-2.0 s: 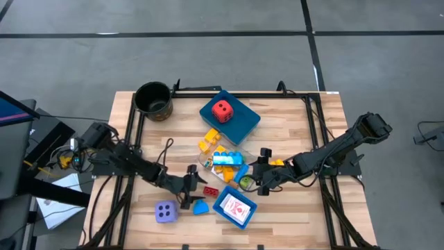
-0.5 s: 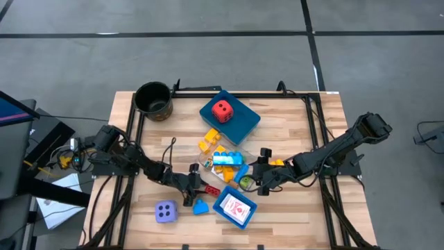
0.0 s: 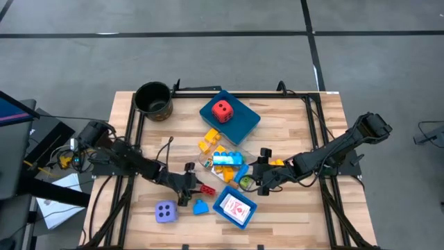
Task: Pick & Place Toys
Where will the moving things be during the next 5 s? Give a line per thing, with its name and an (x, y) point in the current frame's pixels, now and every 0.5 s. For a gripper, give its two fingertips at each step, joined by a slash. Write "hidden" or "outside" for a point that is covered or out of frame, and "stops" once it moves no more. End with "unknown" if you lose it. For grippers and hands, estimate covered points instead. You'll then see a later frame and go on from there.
red toy brick: (207, 190) (204, 184) (212, 163) (217, 164) (218, 165) (217, 172) stops
robot's left gripper: (203, 186)/(202, 192) (200, 180)/(199, 186) (208, 161)/(210, 167) (212, 161)/(214, 168) (211, 158)/(215, 168) (210, 161)/(214, 174) (203, 188)/(199, 205) (204, 197)/(199, 216) (205, 197)/(201, 217) (199, 190)/(197, 208) (204, 191)/(201, 207)

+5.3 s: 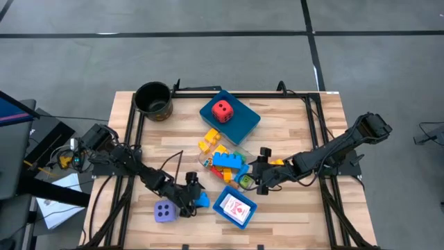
small blue toy block: (202, 201) (202, 199) (203, 198) (203, 198) (207, 190) (218, 166) (225, 165) (232, 169) (237, 172) (240, 173) (241, 174)
robot's left gripper: (204, 190)/(202, 207) (205, 190)/(203, 207) (206, 190)/(205, 204) (206, 191)/(205, 203) (213, 187)/(211, 200) (225, 155)/(227, 168) (233, 157)/(233, 170) (241, 166)/(241, 178) (240, 164)/(240, 178) (235, 167)/(233, 183) (210, 174)/(205, 197)

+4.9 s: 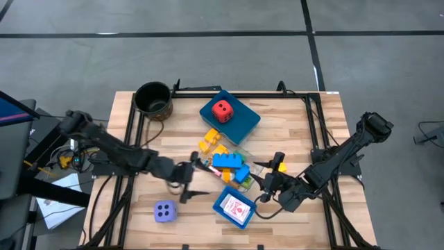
robot's left gripper: (215, 173)/(211, 193) (192, 179)/(187, 202) (182, 192)/(175, 215) (179, 194)/(173, 215) (179, 196)/(172, 221) (167, 192)/(170, 215) (163, 197)/(165, 218) (158, 204)/(158, 226) (166, 203)/(165, 224) (165, 200)/(164, 221) (163, 200)/(164, 221)

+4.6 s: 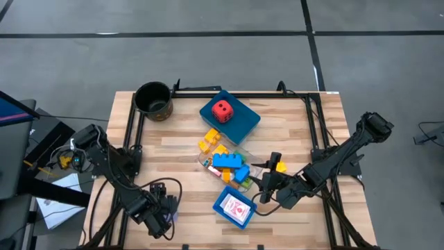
purple foam die: (166, 211) (166, 211) (165, 211) (166, 210) (169, 207) (177, 197) (188, 184) (199, 161) (214, 126) (231, 114) (239, 112)
robot's left gripper: (165, 199)/(165, 220) (163, 199)/(164, 220) (162, 199)/(163, 220) (162, 199)/(164, 219) (166, 196)/(168, 216) (168, 195)/(170, 213) (182, 181)/(184, 201) (194, 152)/(199, 173) (207, 117)/(217, 134) (226, 106)/(236, 119) (232, 108)/(242, 120)

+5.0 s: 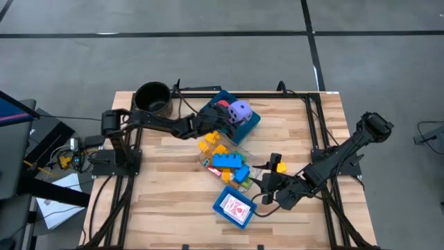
purple foam die: (239, 112) (239, 112) (241, 117) (240, 118) (239, 119) (238, 119) (239, 118) (240, 122) (240, 118) (239, 117) (237, 115)

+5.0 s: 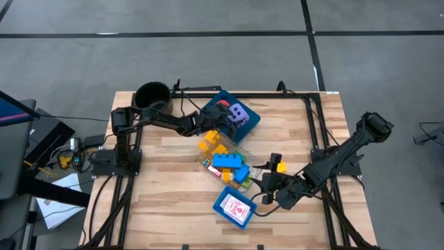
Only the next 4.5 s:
robot's left gripper: (232, 108)/(242, 120) (230, 108)/(241, 120) (233, 111)/(243, 123) (234, 111)/(244, 124) (234, 110)/(244, 123) (234, 110)/(244, 123) (233, 110)/(243, 122) (235, 111)/(244, 126) (236, 111)/(244, 125) (241, 113)/(248, 129)
robot's right gripper: (251, 178)/(253, 167) (249, 172)/(252, 161) (251, 143)/(258, 135) (250, 120)/(256, 114) (245, 117)/(251, 111) (242, 116)/(248, 110) (239, 118)/(245, 111) (243, 119)/(248, 113) (245, 119)/(250, 112) (246, 118)/(251, 111)

